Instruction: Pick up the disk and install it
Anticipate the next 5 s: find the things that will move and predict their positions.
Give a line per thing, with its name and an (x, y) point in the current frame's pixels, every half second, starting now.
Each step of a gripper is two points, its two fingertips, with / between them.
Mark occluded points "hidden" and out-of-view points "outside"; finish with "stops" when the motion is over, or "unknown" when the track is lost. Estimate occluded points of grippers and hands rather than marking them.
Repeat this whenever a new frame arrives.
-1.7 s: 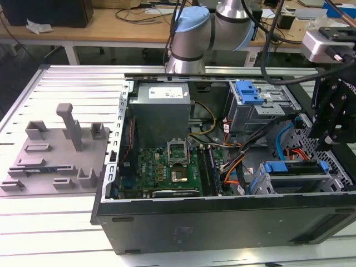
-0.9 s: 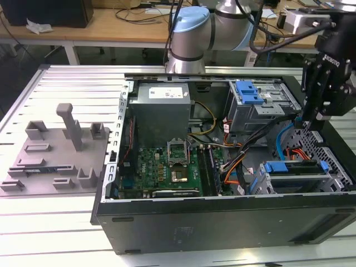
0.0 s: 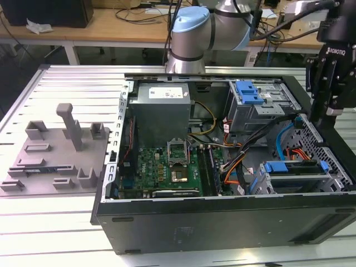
gripper: (317, 120)/(326, 127) (313, 114)/(322, 118) (306, 112)/(315, 115) (299, 113)/(308, 116) (298, 114)/(306, 118) (298, 115)/(306, 119) (298, 116)/(305, 120) (298, 118)/(306, 122) (297, 119)/(306, 123) stops

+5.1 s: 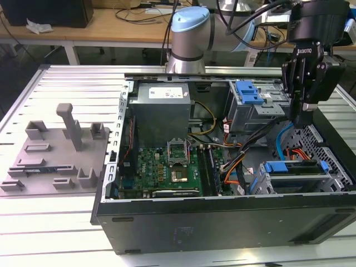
gripper: (296, 120)/(304, 124) (296, 121)/(303, 125) (298, 123)/(299, 124) (298, 123)/(299, 124) (296, 122)/(301, 125) (295, 122)/(302, 126) (296, 123)/(303, 128) (297, 124)/(305, 128) (299, 125)/(304, 128) stops

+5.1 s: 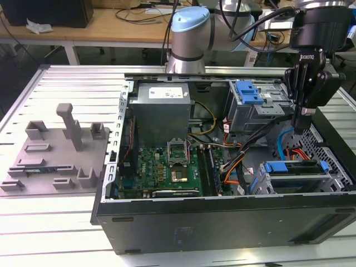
blue SATA cable: (284, 136) (284, 137) (285, 139) (286, 141) stops
gripper: (301, 127)/(302, 128) (301, 127)/(302, 128) (303, 130)/(305, 131) (306, 139)/(308, 141) (307, 145)/(308, 147) (306, 149)/(308, 151) (305, 152)/(306, 154) (302, 152)/(304, 154) stops

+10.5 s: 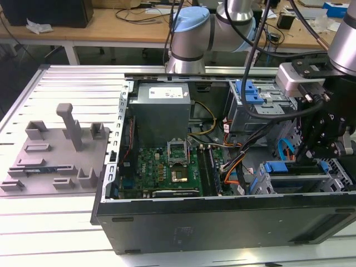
gripper: (303, 157)/(305, 160) (303, 158)/(304, 161) (302, 158)/(304, 161) (302, 159)/(303, 162) (302, 160)/(303, 162) (301, 160)/(303, 163) (301, 160)/(303, 163) (300, 158)/(304, 165) (301, 156)/(306, 165) (304, 152)/(309, 161) (308, 147)/(313, 156)

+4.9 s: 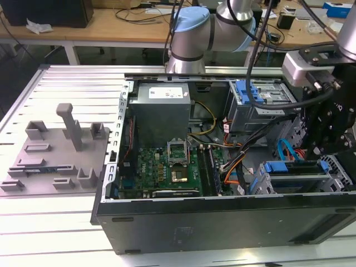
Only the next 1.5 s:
gripper: (307, 148)/(312, 158) (313, 146)/(314, 148) (318, 142)/(318, 142) (318, 141)/(318, 142)

